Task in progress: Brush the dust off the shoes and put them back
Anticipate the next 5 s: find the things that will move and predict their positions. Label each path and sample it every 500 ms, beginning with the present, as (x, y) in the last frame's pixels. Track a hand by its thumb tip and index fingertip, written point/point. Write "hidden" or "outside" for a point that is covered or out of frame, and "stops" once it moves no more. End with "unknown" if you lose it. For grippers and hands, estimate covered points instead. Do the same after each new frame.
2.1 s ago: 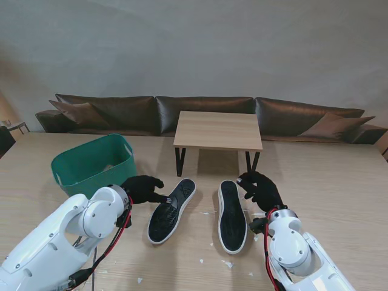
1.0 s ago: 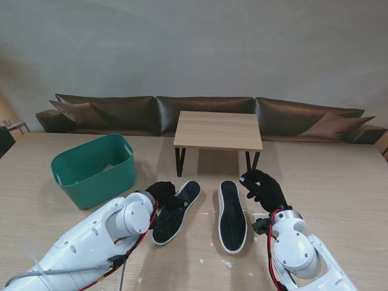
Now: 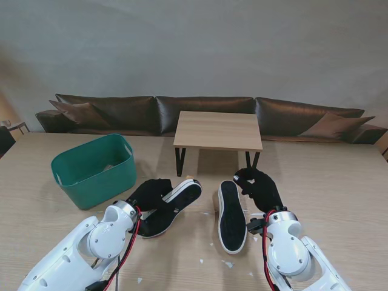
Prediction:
yellow sneaker with black sole: (170, 209) (176, 199) (180, 194) (181, 191) (185, 186) (188, 183) (191, 178) (184, 189) (180, 200) (177, 208) (175, 212)
left robot hand: (177, 211)/(172, 189) (181, 207)/(177, 182) (183, 204)/(181, 179) (183, 201)/(183, 176) (180, 194)/(181, 171) (166, 182)/(165, 162) (154, 188)/(153, 169) (150, 197)/(148, 180) (147, 203)/(144, 188) (147, 206)/(143, 192) (147, 208)/(143, 194)
right robot hand: (235, 177)/(236, 173) (208, 175)/(212, 156) (195, 189)/(194, 163) (193, 190)/(193, 170) (189, 192)/(194, 169) (189, 190)/(195, 167) (190, 184)/(197, 162) (184, 202)/(183, 176) (174, 225)/(172, 200) (170, 239)/(164, 216) (168, 245)/(161, 224)

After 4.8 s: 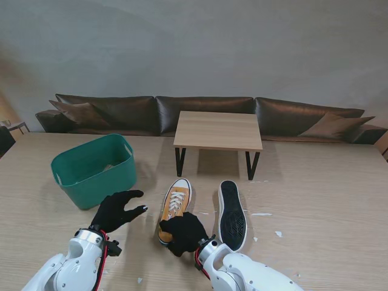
left robot hand: (147, 207)/(143, 194) (148, 208)/(144, 194) (149, 209)/(145, 196) (153, 216)/(154, 202) (154, 227)/(161, 213) (153, 238)/(164, 224) (158, 243)/(170, 228) (162, 244)/(172, 230) (163, 247)/(172, 231) (163, 249)/(170, 231) (160, 245)/(167, 226)
right robot hand: (168, 246)/(161, 224) (169, 244)/(161, 223) (167, 230)/(164, 210) (195, 211)/(194, 193) (219, 195)/(219, 180) (223, 194)/(225, 179) stops

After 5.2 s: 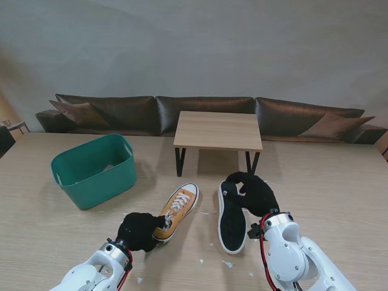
yellow sneaker with black sole: (175, 213) (176, 205) (178, 191) (183, 167) (196, 138) (206, 126) (202, 124) (203, 126) stops
left robot hand: (158, 242)/(166, 223) (158, 231)/(168, 212) (158, 216)/(169, 196) (163, 194)/(172, 173) (181, 163)/(187, 143) (195, 147)/(199, 128) (196, 144)/(198, 125) (198, 146)/(200, 127) (196, 150)/(198, 130) (195, 153)/(195, 125) (183, 175)/(183, 154)
right robot hand: (224, 192)/(226, 180) (225, 192)/(227, 180) (225, 192)/(227, 180) (225, 192)/(227, 180) (227, 190)/(229, 178) (229, 188)/(231, 178) (229, 188)/(232, 178) (230, 188)/(232, 178) (229, 189)/(231, 178) (229, 190)/(233, 180) (229, 193)/(239, 184)

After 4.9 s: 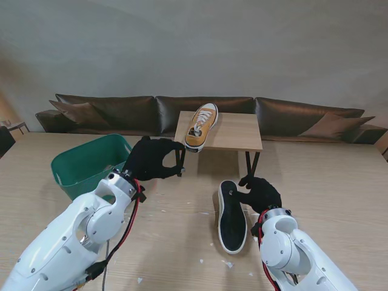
yellow sneaker with black sole: (232, 218) (232, 218) (232, 218) (229, 218) (224, 218) (218, 225) (215, 229) (213, 218) (212, 213) (209, 204) (206, 206)
left robot hand: (184, 170)/(184, 148) (178, 199)/(177, 183) (178, 209)/(175, 196) (177, 211)/(174, 199) (177, 212)/(172, 201) (176, 213)/(171, 202) (172, 210)/(169, 196) (179, 209)/(176, 189) (178, 208)/(176, 184) (178, 207)/(176, 180) (190, 196)/(184, 173)
right robot hand: (230, 193)/(239, 184) (221, 196)/(239, 184) (225, 203)/(241, 190) (222, 207)/(237, 193) (216, 209)/(232, 195) (209, 220)/(221, 202) (207, 228)/(214, 204) (204, 218)/(212, 194) (205, 213)/(213, 189) (203, 207)/(212, 182) (202, 209)/(212, 184)

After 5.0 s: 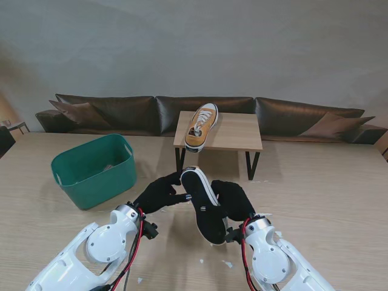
yellow sneaker with black sole: (206, 206) (204, 205) (205, 201) (205, 198) (212, 185) (217, 180) (208, 211) (202, 230) stops
left robot hand: (190, 196)/(184, 173) (199, 191)/(190, 171) (205, 194)/(196, 170) (210, 197)/(202, 170) (216, 192)/(211, 161) (218, 193)/(217, 162) (204, 206)/(209, 188) (193, 217)/(200, 205) (192, 221)/(200, 210) (175, 214)/(178, 202) (158, 216)/(158, 205)
right robot hand: (202, 209)/(212, 184) (202, 210)/(211, 184) (204, 209)/(214, 184) (205, 207)/(217, 184) (214, 199)/(224, 177) (223, 195)/(230, 175) (231, 186)/(236, 172) (232, 182)/(236, 172) (230, 186)/(231, 175) (211, 208)/(210, 195) (194, 238)/(193, 224)

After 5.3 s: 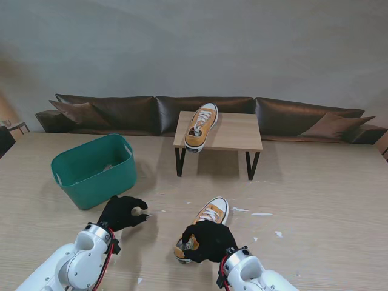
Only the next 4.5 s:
yellow sneaker with black sole: (201, 230) (202, 230) (202, 230) (208, 227) (221, 221) (226, 210) (232, 187) (235, 164) (234, 145) (238, 134)
left robot hand: (148, 216)/(147, 207) (147, 217)/(145, 208) (146, 217)/(144, 210) (148, 217)/(145, 209) (152, 214)/(150, 206) (155, 213)/(152, 205) (156, 213)/(153, 205) (157, 213)/(154, 206) (159, 212)/(155, 206) (161, 212)/(158, 206)
right robot hand: (185, 254)/(183, 240) (182, 257)/(182, 242) (179, 261)/(180, 244) (184, 259)/(185, 241) (197, 249)/(197, 228) (203, 233)/(202, 210) (207, 208)/(207, 184) (210, 185)/(210, 160) (213, 166)/(212, 143) (219, 153)/(217, 132)

